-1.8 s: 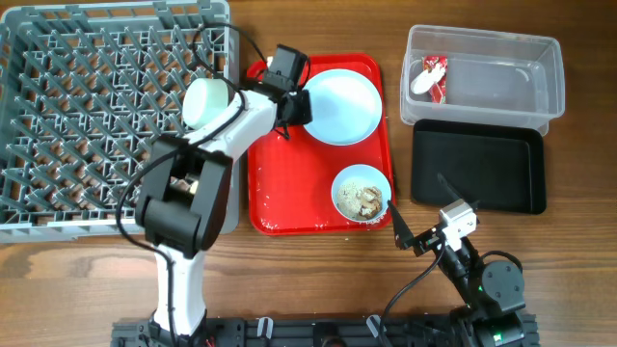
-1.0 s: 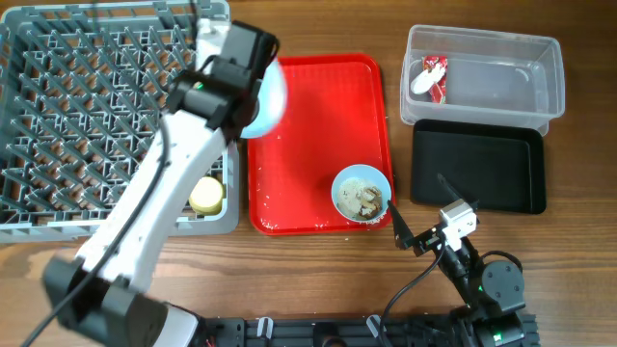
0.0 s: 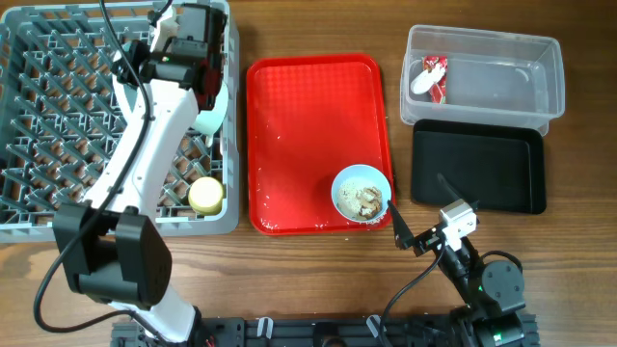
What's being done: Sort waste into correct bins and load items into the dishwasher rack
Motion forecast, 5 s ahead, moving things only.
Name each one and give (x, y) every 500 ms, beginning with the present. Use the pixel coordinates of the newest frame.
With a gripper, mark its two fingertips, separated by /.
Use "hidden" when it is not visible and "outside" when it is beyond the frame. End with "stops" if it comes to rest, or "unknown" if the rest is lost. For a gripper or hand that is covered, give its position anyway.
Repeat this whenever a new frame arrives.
small light blue bowl: (362, 194) (362, 194) (362, 194) (362, 194) (363, 185) (419, 165) (437, 149) (413, 153) (319, 180) (293, 187) (289, 181)
rice and food scraps: (360, 200) (360, 200) (360, 200) (360, 200) (363, 192) (434, 184) (448, 177) stops
robot's left gripper: (114, 68)/(114, 68) (148, 81)/(205, 88) (88, 198)/(158, 182) (157, 167)/(217, 154) (155, 165)/(217, 153) (155, 165)/(217, 154) (155, 167)/(217, 155) (155, 168)/(216, 156) (157, 162)/(215, 144) (286, 169)/(318, 169) (263, 191)/(270, 191)
robot's right gripper: (390, 201)/(437, 175) (390, 201)/(437, 175) (382, 214)/(417, 188) (335, 200)/(371, 191) (339, 193)/(340, 192) (436, 157)/(437, 157) (435, 145)/(435, 145) (444, 147)/(445, 147) (323, 194)/(342, 186) (419, 160)/(470, 164) (419, 168)/(469, 174)

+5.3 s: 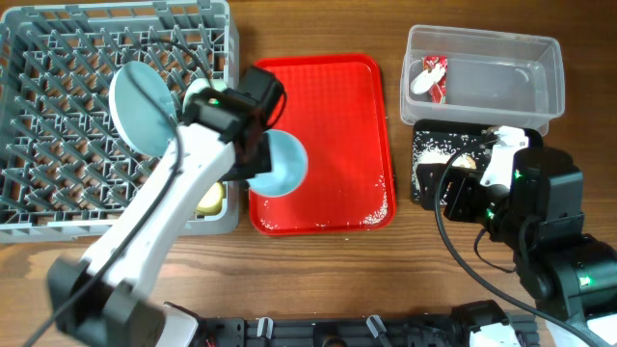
small light blue bowl: (278, 163) hidden hidden (24, 141) hidden (73, 137) stops
robot's left gripper: (246, 177)/(246, 177) outside (2, 175)/(2, 175) (3, 140)/(34, 130) (34, 130)/(73, 110) (32, 164)/(32, 164) (87, 141)/(116, 124) (97, 191)/(167, 181) (97, 192)/(167, 182) (97, 192)/(167, 182) (90, 173)/(161, 163)
robot's right gripper: (419, 169)/(469, 175) (419, 169)/(469, 175) (414, 169)/(464, 177) (414, 169)/(463, 177) (414, 173)/(464, 181) (414, 177)/(464, 185) (422, 169)/(474, 171) (434, 179)/(490, 175) (420, 179)/(473, 164) (409, 187)/(457, 173) (409, 187)/(457, 173)

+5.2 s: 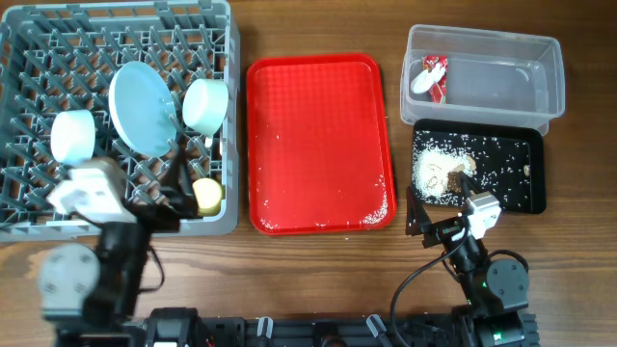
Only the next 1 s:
robot's left gripper: (106, 149)/(172, 144) (177, 181)/(226, 187) (178, 183)/(227, 187)

